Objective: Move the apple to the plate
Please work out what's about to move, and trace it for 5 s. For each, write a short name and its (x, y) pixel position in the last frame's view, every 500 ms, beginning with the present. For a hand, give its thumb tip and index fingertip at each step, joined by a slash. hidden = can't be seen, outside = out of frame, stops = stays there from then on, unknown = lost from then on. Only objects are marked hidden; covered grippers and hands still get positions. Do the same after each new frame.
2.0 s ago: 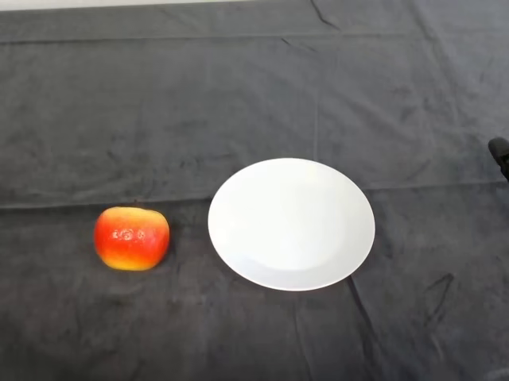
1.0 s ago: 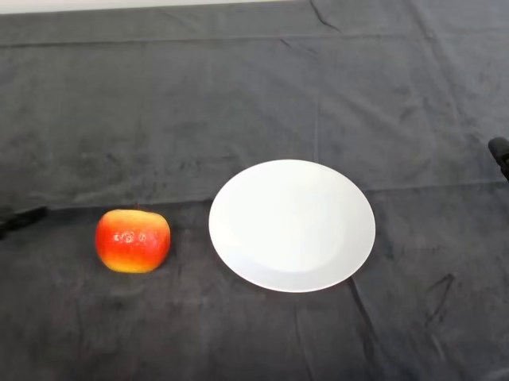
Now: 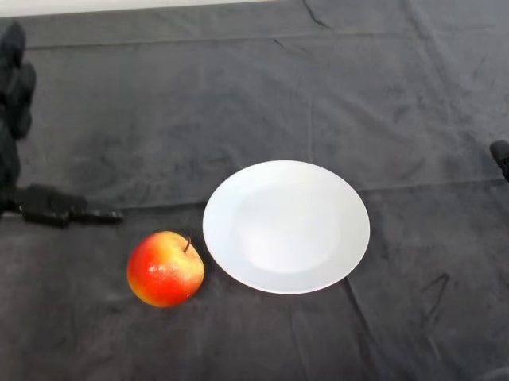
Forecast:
red and yellow apple: (165, 269) (175, 260) (175, 260) (175, 260) (182, 269) (185, 252) (206, 235) (269, 225) (282, 234) (287, 227) (260, 205)
left robot hand: (121, 217)/(17, 24) (177, 292)/(138, 103) (188, 336)/(182, 158) (183, 345)/(177, 172) (191, 315)/(213, 229) (198, 296)/(212, 209) (224, 277)/(230, 191) (278, 269)/(299, 182) (286, 277)/(314, 195) (285, 276)/(301, 148) (236, 249)/(231, 94)

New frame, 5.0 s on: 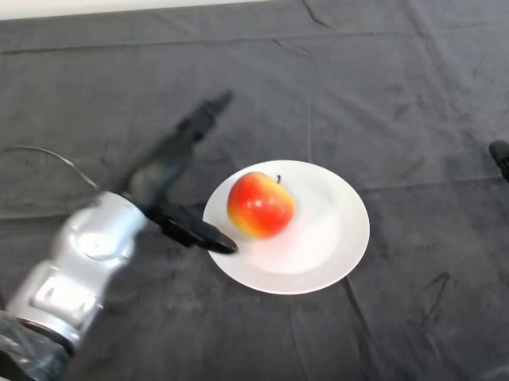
red and yellow apple: (260, 205) (257, 187) (262, 212) (255, 227) (249, 222) (251, 226) stops
left robot hand: (236, 249)/(231, 94) (137, 169)/(57, 0) (6, 102)/(0, 0) outside outside outside outside outside outside outside outside

